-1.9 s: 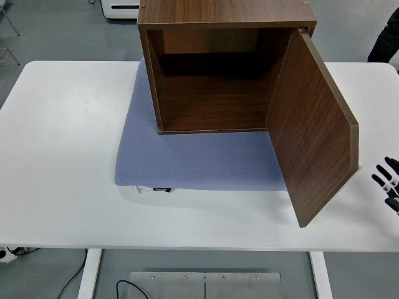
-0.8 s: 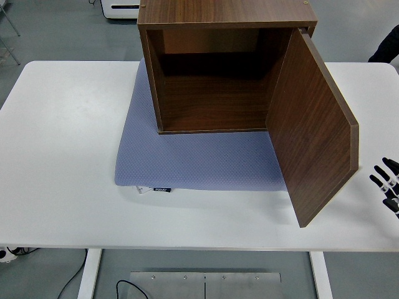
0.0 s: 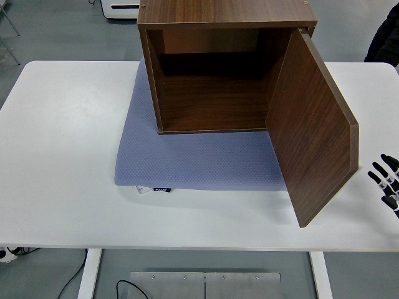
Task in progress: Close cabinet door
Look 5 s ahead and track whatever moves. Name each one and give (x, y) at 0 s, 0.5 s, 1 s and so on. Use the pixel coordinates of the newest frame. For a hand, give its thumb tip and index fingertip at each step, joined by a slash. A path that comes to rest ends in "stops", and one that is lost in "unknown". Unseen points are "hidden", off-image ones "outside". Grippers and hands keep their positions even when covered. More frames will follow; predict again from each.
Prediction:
wooden cabinet door with white handle: (311, 126) (311, 126) (311, 126) (311, 126) (311, 126) (309, 126) (302, 126) (295, 126) (281, 124) (265, 120) (260, 117)
black and white robot hand: (382, 198)/(368, 173) (381, 197)/(367, 171) (360, 196)/(350, 175) (344, 197)/(337, 178) (334, 199)/(328, 179) (324, 199)/(317, 178) (314, 197)/(304, 173) (305, 194)/(293, 166) (292, 192)/(277, 159) (280, 194)/(262, 159) (272, 191)/(254, 156)

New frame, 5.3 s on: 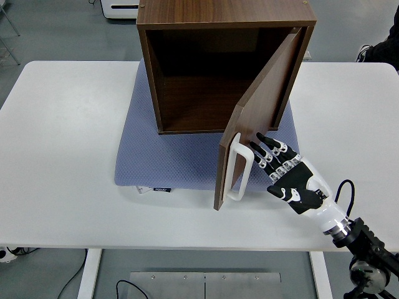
wooden cabinet door with white handle: (257, 115) (251, 112) (248, 109) (243, 105) (238, 101) (235, 97) (233, 95) (232, 94) (230, 90) (229, 87) (227, 83)
black and white robot hand: (267, 189)/(251, 154) (260, 181)/(242, 145) (255, 177)/(240, 142) (245, 173)/(231, 138) (230, 173)/(217, 136) (217, 169)/(206, 131) (206, 166)/(196, 127) (196, 165)/(188, 125) (186, 157)/(181, 118) (182, 147)/(179, 110) (185, 130)/(187, 97)

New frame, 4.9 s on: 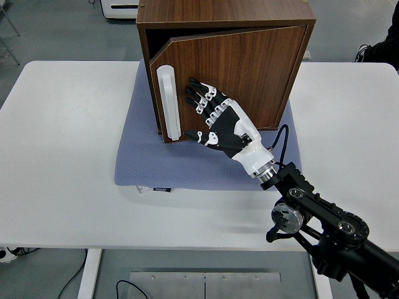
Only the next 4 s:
black and white robot hand: (185, 133)/(186, 99) (188, 118)/(190, 89) (191, 105)/(191, 83) (191, 102)/(192, 81) (196, 112)/(196, 84) (211, 123)/(208, 92) (246, 136)/(244, 107) (289, 150)/(286, 125) (315, 159)/(314, 137)

